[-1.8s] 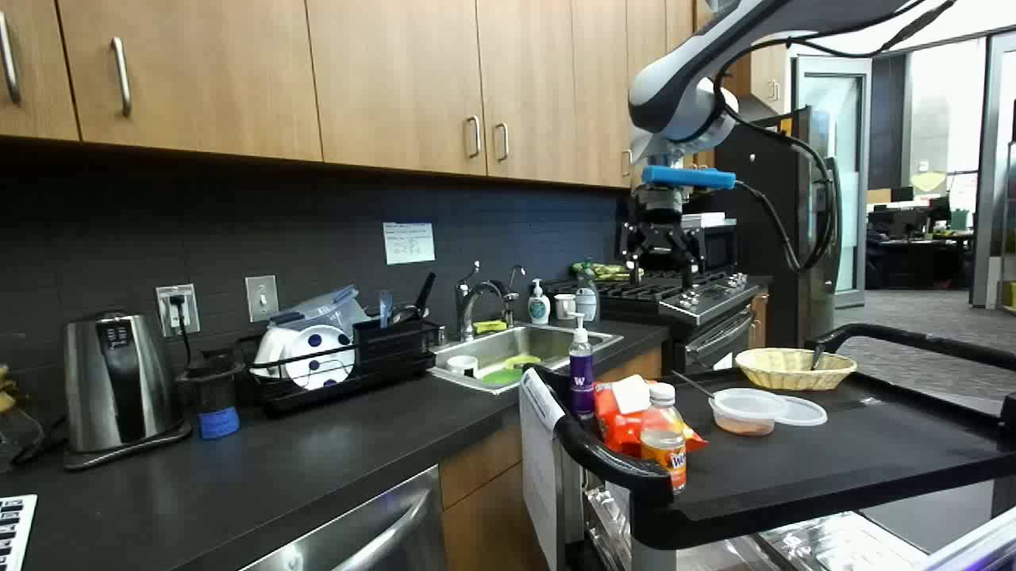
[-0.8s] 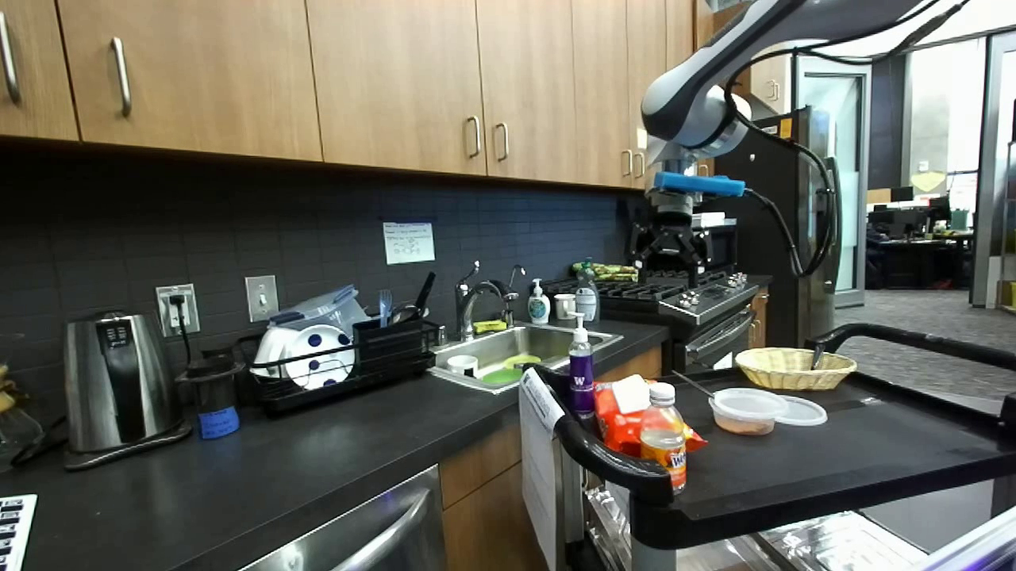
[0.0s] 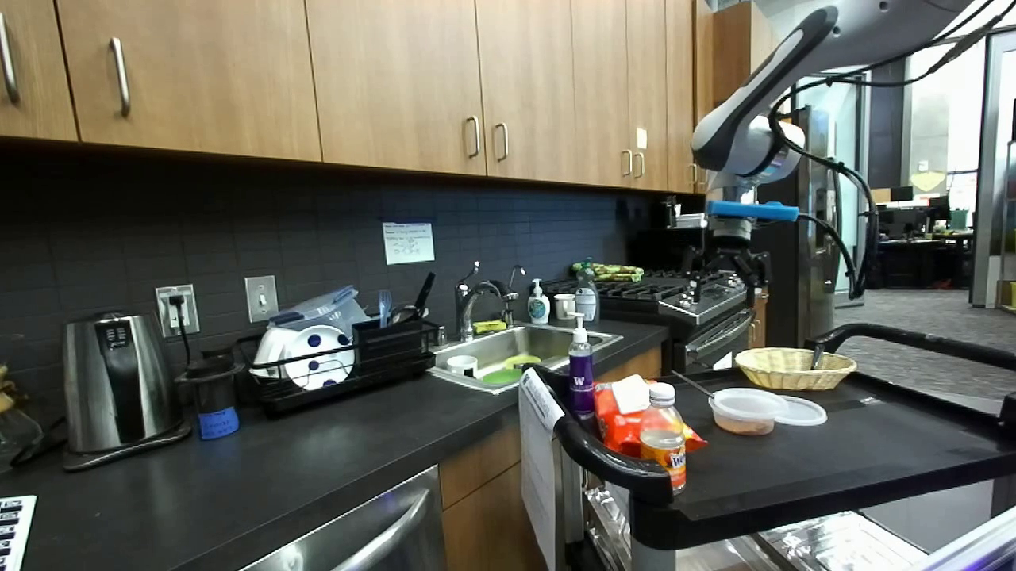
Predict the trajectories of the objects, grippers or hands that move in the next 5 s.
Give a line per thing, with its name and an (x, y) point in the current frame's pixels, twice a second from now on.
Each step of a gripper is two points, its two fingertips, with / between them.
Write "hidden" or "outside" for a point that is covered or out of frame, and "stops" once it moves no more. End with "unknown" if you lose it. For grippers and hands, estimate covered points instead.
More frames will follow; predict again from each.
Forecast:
gripper: (747, 309)/(699, 304) (788, 325)/(735, 319) (796, 355)/(742, 342) (804, 384)/(749, 364) (802, 393)/(748, 370) (809, 408)/(755, 386) (809, 422)/(754, 399) (797, 428)/(745, 401) (785, 421)/(737, 392) (778, 415)/(732, 386) (775, 408)/(730, 379)

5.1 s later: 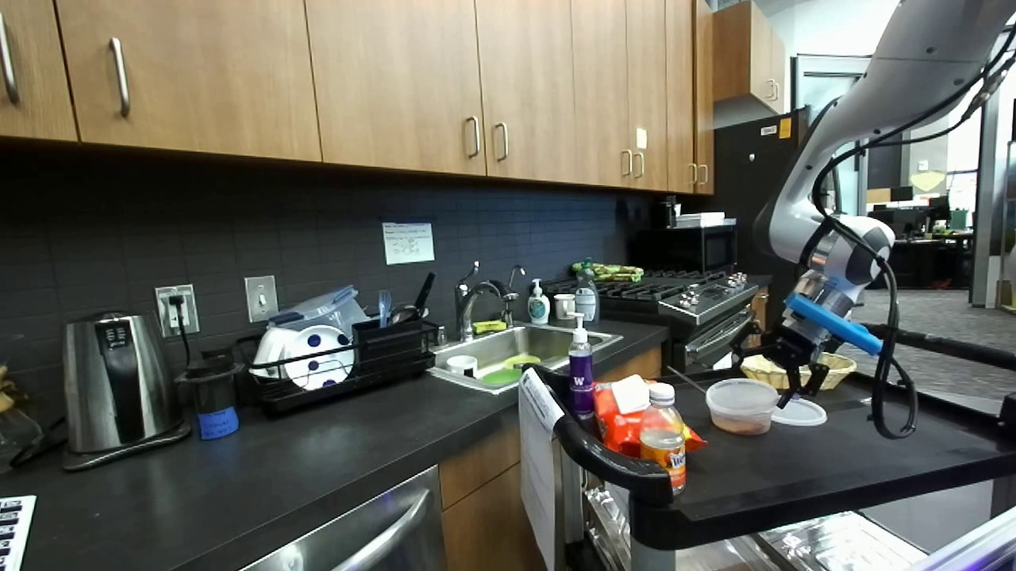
clear round plastic lid: (741, 395) (725, 401) (719, 410) (714, 419) (713, 420) (713, 420) (713, 420) (713, 420) (707, 417) (703, 405) (717, 383)
gripper: (775, 407)/(730, 378) (762, 402)/(734, 383) (747, 394)/(746, 393) (751, 401)/(733, 389) (758, 406)/(717, 380) (751, 407)/(709, 377) (744, 404)/(703, 376) (737, 407)/(698, 380) (721, 405)/(705, 393) (715, 394)/(710, 391) (732, 375)/(727, 372)

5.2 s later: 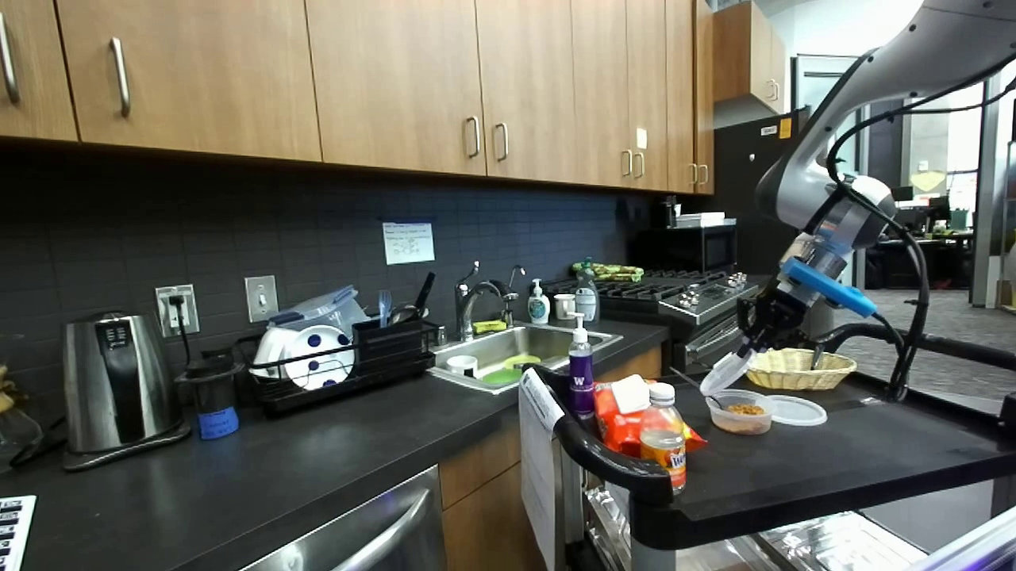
clear round plastic lid: (726, 373) (763, 358) (782, 355) (802, 370) (821, 389) (830, 406) stops
gripper: (744, 362)/(739, 360) (781, 346)/(776, 344) (802, 343)/(797, 341) (817, 344)/(811, 342) (834, 346)/(808, 337) (824, 343)/(773, 327) (785, 345)/(734, 331) (777, 334)/(728, 328) (769, 308)/(722, 309) (741, 319)/(694, 324) (704, 335)/(657, 342)

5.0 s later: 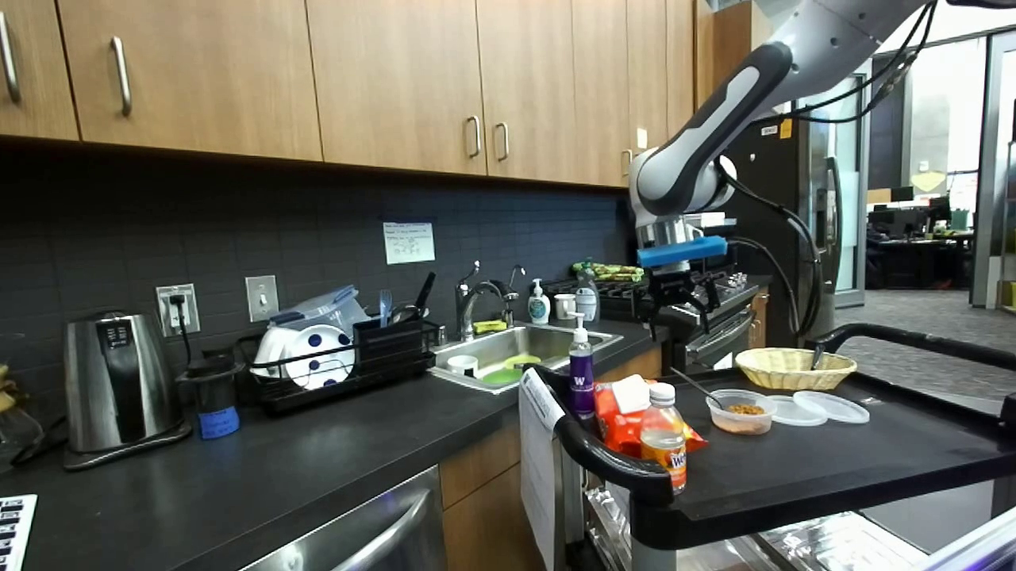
gripper: (704, 335)/(657, 342) (707, 345)/(662, 356) (704, 353)/(661, 364) (706, 351)/(664, 365) (704, 353)/(663, 368) (706, 355)/(666, 370) (716, 353)/(677, 370) (722, 354)/(683, 373) (718, 363)/(697, 373) (715, 365)/(700, 373) (720, 358)/(686, 375)

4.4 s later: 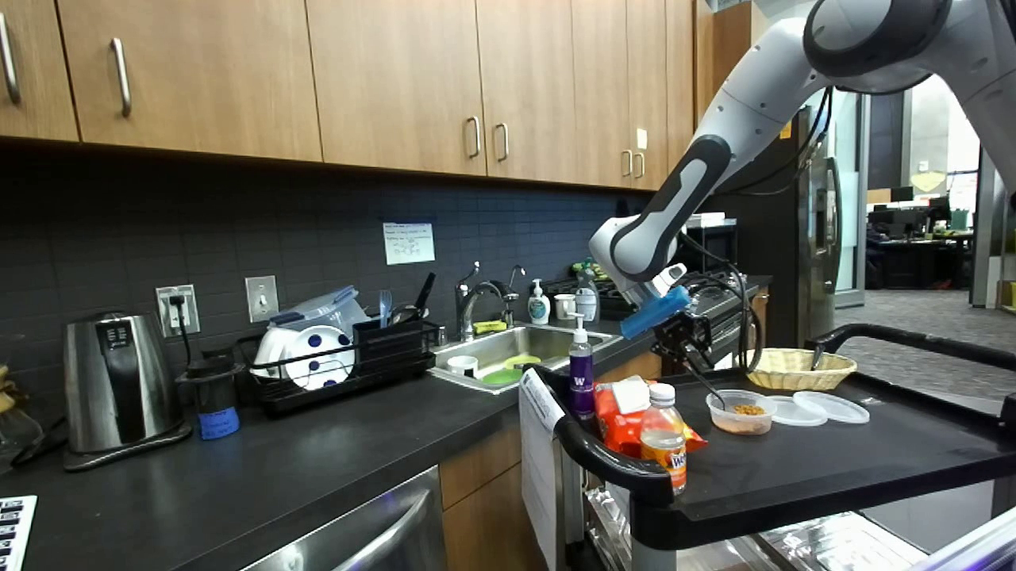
gripper: (714, 366)/(702, 372) (719, 360)/(689, 375) (718, 360)/(681, 378) (723, 357)/(686, 375) (725, 361)/(699, 374) (717, 370)/(712, 372) (718, 371)/(714, 373) (730, 365)/(706, 377) (739, 358)/(703, 376) (746, 360)/(717, 375) (742, 366)/(734, 371)

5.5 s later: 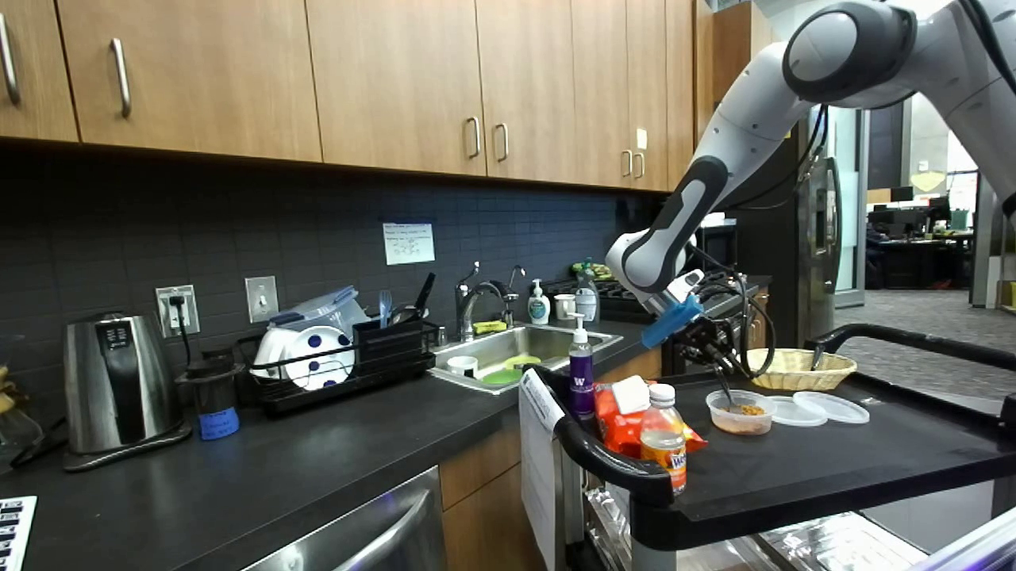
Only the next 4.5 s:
gripper: (740, 367)/(734, 371) (747, 360)/(722, 375) (745, 352)/(711, 372) (737, 349)/(702, 366) (733, 349)/(697, 365) (734, 352)/(698, 368) (735, 357)/(700, 373) (739, 357)/(704, 374) (743, 363)/(708, 379) (745, 366)/(715, 382)

